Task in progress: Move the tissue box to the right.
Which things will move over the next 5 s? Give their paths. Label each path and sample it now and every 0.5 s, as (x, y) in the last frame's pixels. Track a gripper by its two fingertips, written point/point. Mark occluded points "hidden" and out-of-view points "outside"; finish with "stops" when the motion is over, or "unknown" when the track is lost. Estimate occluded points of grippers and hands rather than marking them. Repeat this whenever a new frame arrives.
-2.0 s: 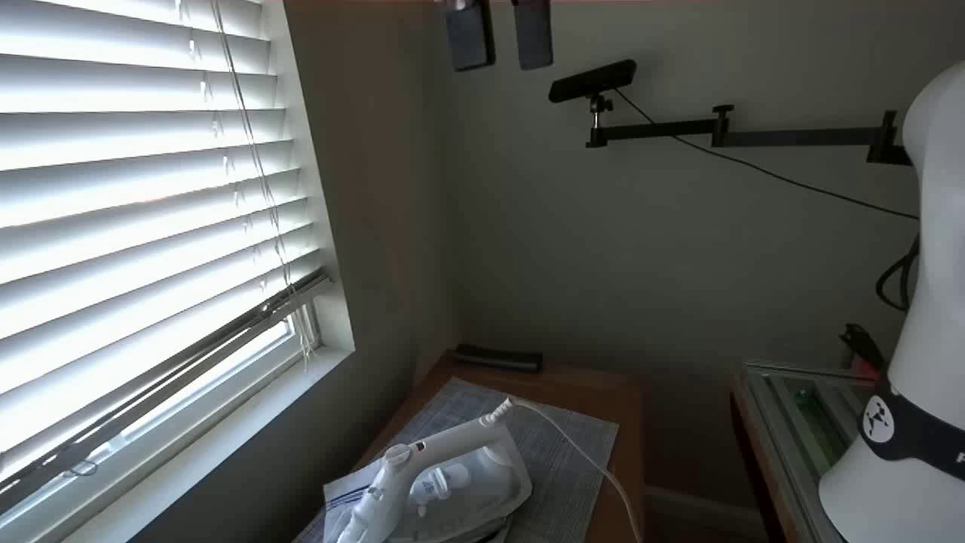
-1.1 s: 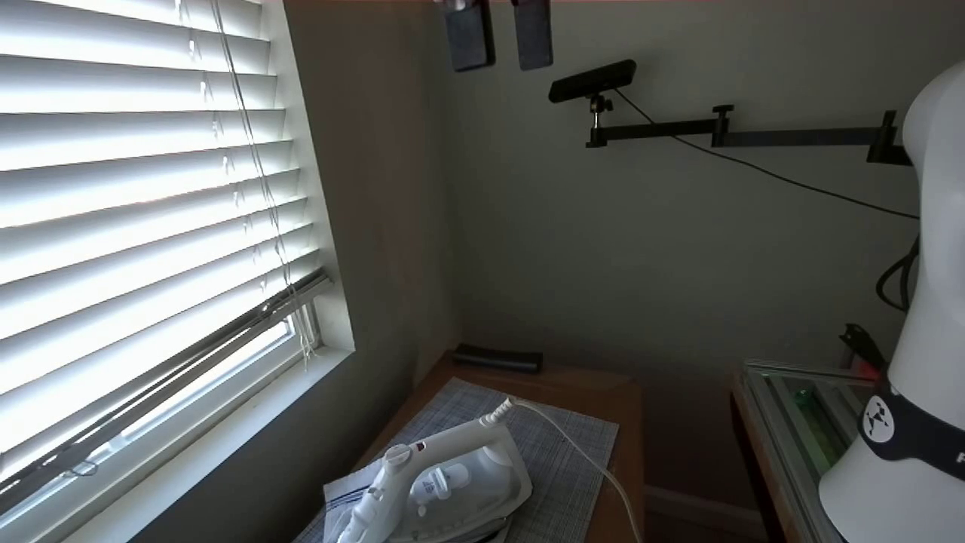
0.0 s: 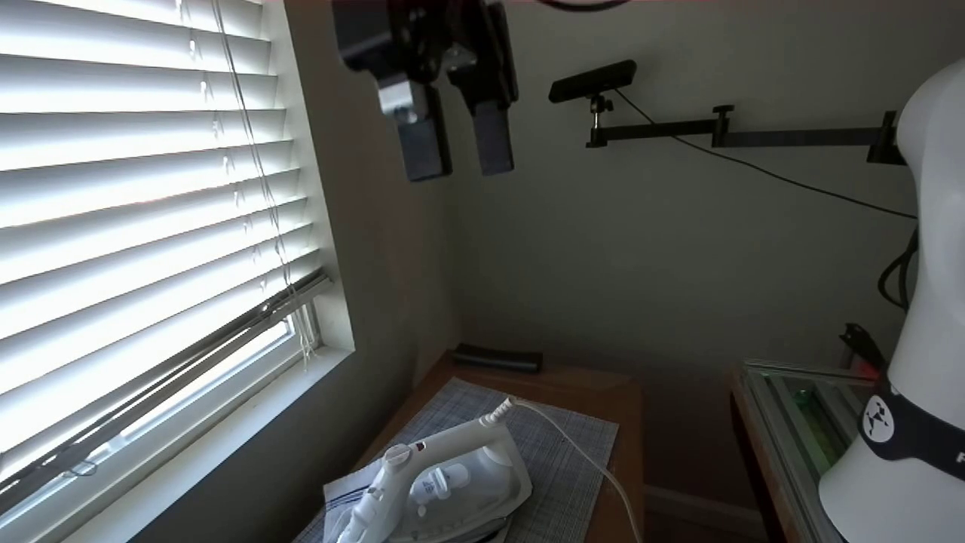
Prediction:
gripper: (496, 171)/(434, 179) (529, 294)/(473, 348) (533, 322)/(479, 383) (538, 467)/outside (532, 496)/outside (517, 513)/outside (510, 518)/outside (501, 528)/outside (501, 528)/outside (498, 527)/outside (473, 538)/outside

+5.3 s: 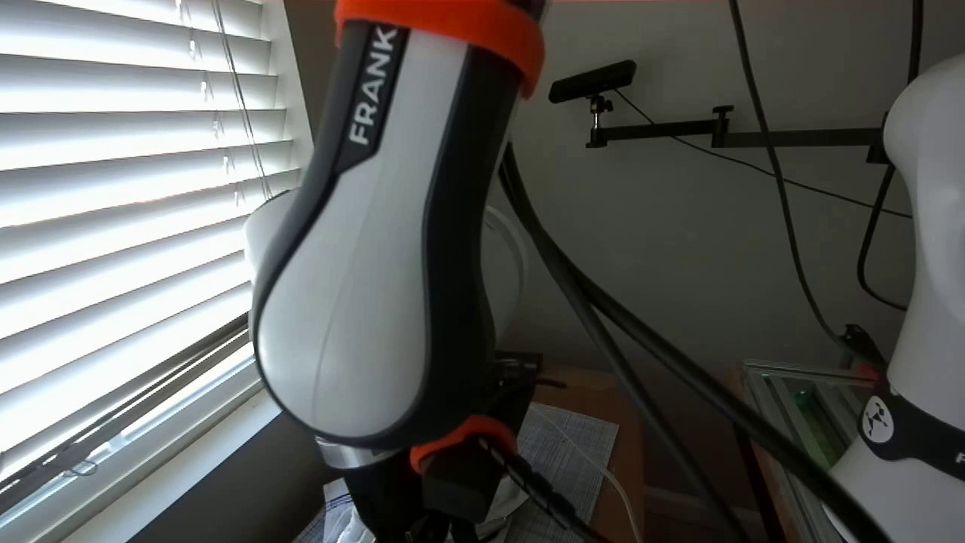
teal tissue box: hidden hidden hidden hidden (413, 540) (375, 441) (413, 327) (461, 315) (478, 304) (495, 304) (512, 324)
gripper: outside outside outside outside (477, 510)/(474, 514) (446, 408)/(443, 410) (473, 319)/(469, 319) (514, 310)/(510, 310) (514, 304)/(510, 304) (541, 298)/(537, 298) (556, 317)/(553, 317)

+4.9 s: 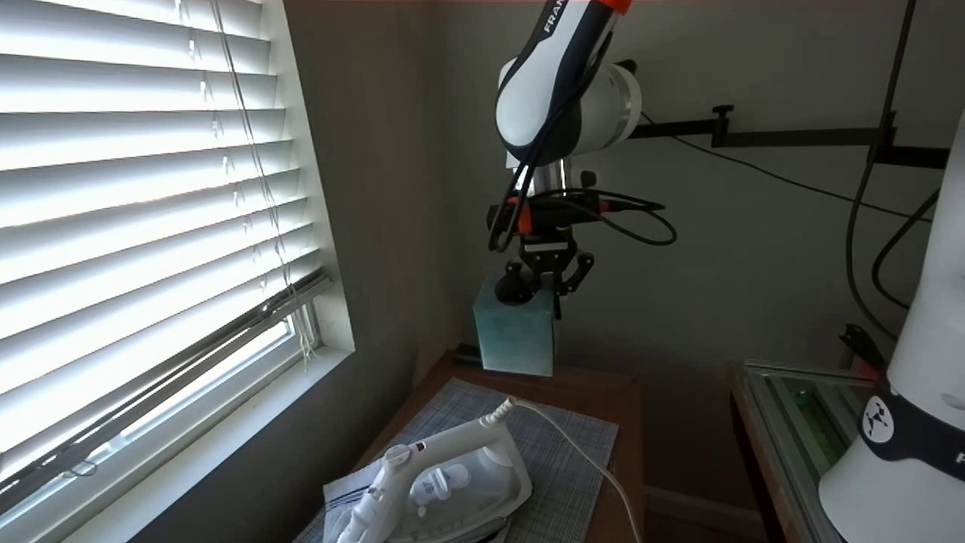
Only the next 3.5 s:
teal tissue box: (516, 323) (492, 336) (475, 348) (461, 355) (461, 361) (471, 368) stops
gripper: (557, 316)/(554, 317) (532, 329)/(528, 329) (513, 342)/(510, 342) (497, 349)/(493, 349) (494, 357)/(491, 357) (504, 363)/(496, 363) (516, 356)/(483, 356) (523, 326)/(475, 321)

